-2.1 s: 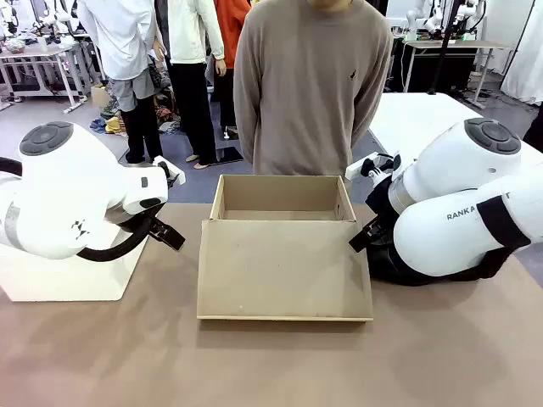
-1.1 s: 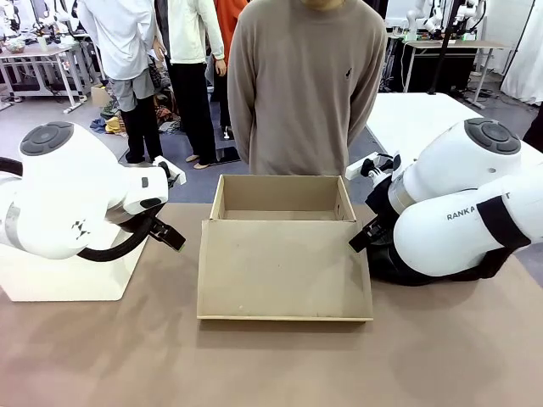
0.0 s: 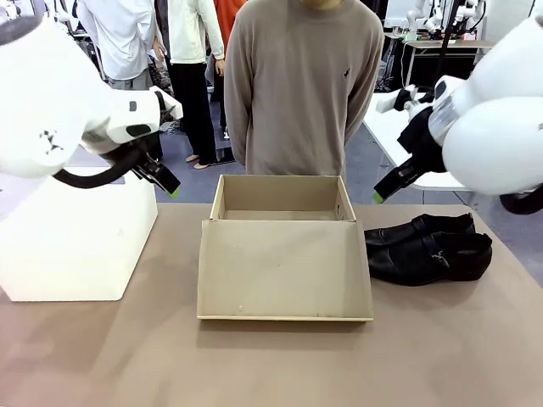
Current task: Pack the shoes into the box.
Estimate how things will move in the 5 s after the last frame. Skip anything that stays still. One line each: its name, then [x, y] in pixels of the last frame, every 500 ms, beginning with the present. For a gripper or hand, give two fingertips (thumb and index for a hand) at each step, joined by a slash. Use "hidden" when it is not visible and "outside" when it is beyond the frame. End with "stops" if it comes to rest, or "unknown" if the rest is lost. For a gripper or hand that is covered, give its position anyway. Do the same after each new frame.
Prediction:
white tissue paper: [76, 212] [76, 212] [76, 212] [76, 212] [76, 212] [74, 208] [69, 199] [122, 94] [215, 94] [264, 165] [286, 214]
hand on the left: outside outside outside outside [188, 171]/[180, 178] [123, 149]/[112, 154] [81, 150]/[73, 154] [131, 35]/[122, 33] [200, 25]/[200, 17] [216, 109]/[213, 111] [251, 148]/[251, 153]
hand on the right: outside outside outside outside outside outside [341, 188]/[346, 197] [292, 127]/[275, 161] [287, 111]/[281, 127] [310, 142]/[316, 151] [322, 148]/[327, 156]
robot's left gripper: [176, 194]/[147, 176] [175, 177]/[151, 155] [164, 171]/[153, 144] [154, 178]/[149, 150] stops
robot's right gripper: [408, 181]/[377, 198] [412, 162]/[386, 182] [417, 149]/[403, 174] [418, 147]/[410, 172] [420, 148]/[412, 173] [420, 148]/[412, 173] [420, 148]/[412, 173] [432, 146]/[429, 171] [465, 129]/[476, 156] [465, 135]/[476, 160] [464, 136]/[474, 160]

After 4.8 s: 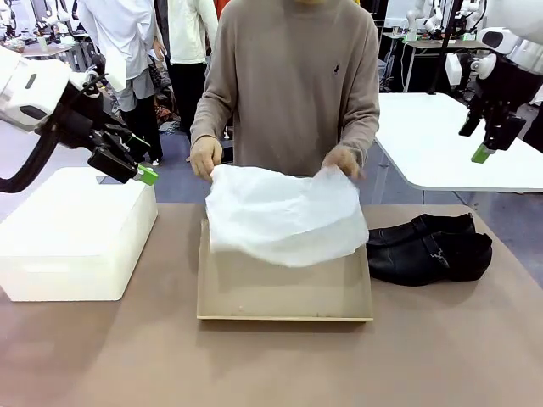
white tissue paper: [286, 215] [285, 212] [281, 206] [284, 210] [288, 223] [287, 224] [285, 218] [287, 228] [287, 231] [290, 240] [290, 240]
hand on the left: [217, 168]/[211, 180] [303, 119]/[311, 112] [283, 100]/[291, 101] [300, 173]/[293, 192] [316, 231]/[305, 269] [282, 182]/[278, 190] [285, 202]/[285, 217] [284, 222]/[283, 233] [300, 287]/[296, 298] [299, 298]/[301, 309] [294, 301]/[298, 315]
hand on the right: [327, 165]/[338, 173] [316, 124]/[311, 130] [315, 131]/[317, 140] [327, 154]/[331, 166] [329, 170]/[335, 176] [288, 165]/[292, 174] [269, 156]/[267, 164] [257, 163]/[250, 171] [264, 166]/[256, 173] [265, 181]/[268, 200] [276, 201]/[283, 219]
robot's right gripper: [464, 138]/[474, 161] [463, 136]/[474, 160] [454, 144]/[462, 168] [451, 167]/[462, 191] [451, 181]/[462, 203] [451, 181]/[462, 203] [449, 186]/[459, 208] [445, 190]/[452, 211] [442, 197]/[449, 217] [439, 203]/[446, 222] [436, 209]/[444, 228]

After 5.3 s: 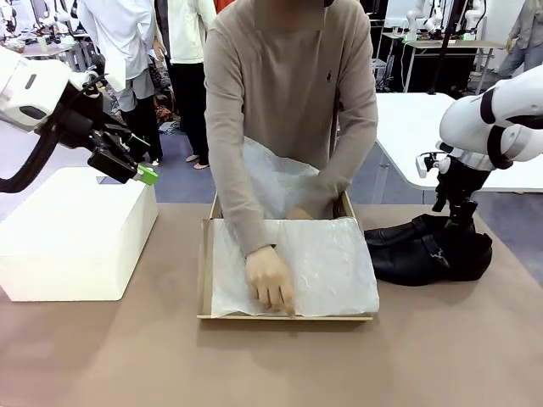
white tissue paper: [289, 235] [290, 238] [291, 246] stops
black leather shoe: [421, 233] [421, 233] [421, 232] [424, 224] [430, 212] [442, 196] [450, 188] [449, 189] [452, 184] [452, 169] [447, 160]
hand on the left: [289, 301]/[293, 316] [265, 181]/[259, 195] [252, 180]/[250, 187] [267, 158]/[261, 167] [260, 160]/[254, 170] [237, 183]/[232, 193] outside outside outside [243, 181]/[238, 192] outside
hand on the right: [287, 215]/[293, 226] [288, 199]/[291, 210] [301, 181]/[300, 192] [306, 173]/[304, 182] [323, 176]/[323, 185] [345, 188]/[349, 198] outside outside outside [361, 207]/[367, 215] outside
robot's right gripper: [437, 213]/[446, 232] [437, 220]/[442, 232] [439, 226]/[440, 229] [441, 226]/[442, 227] [448, 205]/[448, 205] [463, 188]/[463, 188] [470, 179]/[471, 179] [469, 182]/[469, 183] [471, 181]/[472, 181] [476, 164]/[477, 165] [468, 148]/[468, 149]

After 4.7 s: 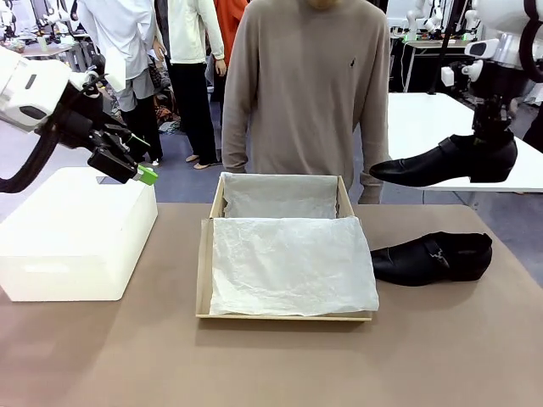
black leather shoe: [451, 161] [444, 159] [438, 157] [408, 151] [363, 142] [349, 147] [336, 152] [320, 160] [304, 172] [294, 183] [290, 195]
robot's right gripper: [473, 156]/[474, 156] [468, 150]/[468, 151] [466, 152]/[467, 153] [435, 141]/[435, 142] [390, 137]/[390, 138] [356, 146]/[356, 147] [356, 148]/[356, 149] [351, 152]/[351, 153] [331, 165]/[331, 165] [320, 176]/[320, 176] [315, 187]/[315, 188]

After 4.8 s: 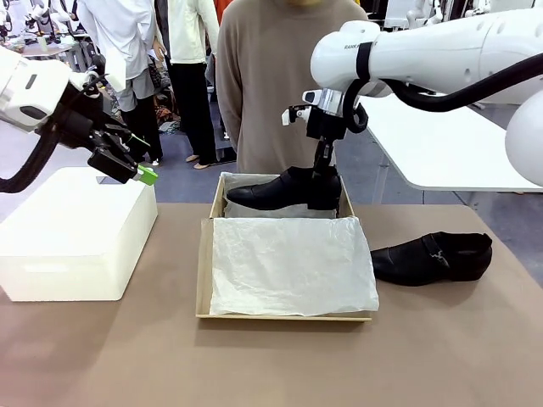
black leather shoe: [289, 191] [290, 201] [291, 211] [291, 217] [291, 217] [291, 217] [291, 217] [291, 217] [291, 217] [291, 216] [284, 206]
hand on the left: outside outside outside outside outside outside outside outside outside [233, 177]/[227, 187] [250, 161]/[248, 170]
hand on the right: outside outside outside outside outside outside outside [328, 173]/[341, 184] [308, 171]/[309, 179] [308, 216]/[315, 223] [299, 206]/[308, 218]
robot's right gripper: [316, 183]/[316, 184] [314, 190]/[314, 190] [313, 194]/[313, 195] [313, 185]/[313, 192] [318, 169]/[317, 181] [318, 172]/[318, 184] [350, 143]/[354, 154] [415, 138]/[425, 154] [432, 154]/[441, 172] stops

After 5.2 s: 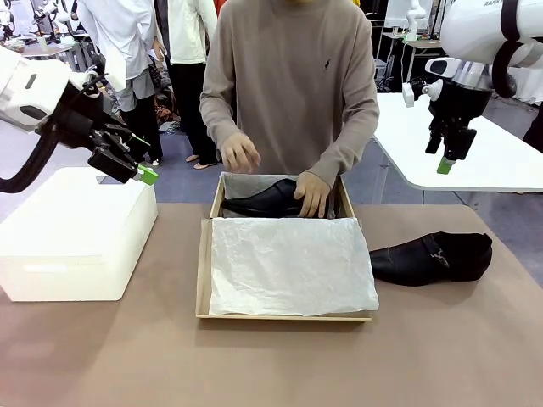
hand on the left: [257, 156]/[258, 165] [261, 196]/[266, 211] [259, 202]/[265, 216] [260, 199]/[266, 214] [239, 164]/[234, 172] [236, 147]/[227, 155] [240, 159]/[232, 169] [260, 180]/[252, 193] [274, 189]/[259, 209] [273, 192]/[256, 214] [272, 194]/[255, 215]
hand on the right: [296, 197]/[302, 215] [286, 198]/[294, 209] [288, 213]/[294, 220] [287, 213]/[294, 220] [285, 211]/[292, 218] [304, 183]/[311, 189] [324, 174]/[335, 184] [307, 185]/[314, 198] [290, 199]/[295, 211] [289, 207]/[295, 218] [292, 207]/[296, 218]
robot's right gripper: [431, 155]/[441, 173] [436, 157]/[446, 176] [465, 177]/[475, 197] [465, 196]/[479, 219] [465, 197]/[479, 219] [465, 200]/[478, 223] [465, 214]/[476, 236] [458, 221]/[468, 242] [455, 226]/[465, 247] [450, 230]/[460, 251] [447, 234]/[456, 254]

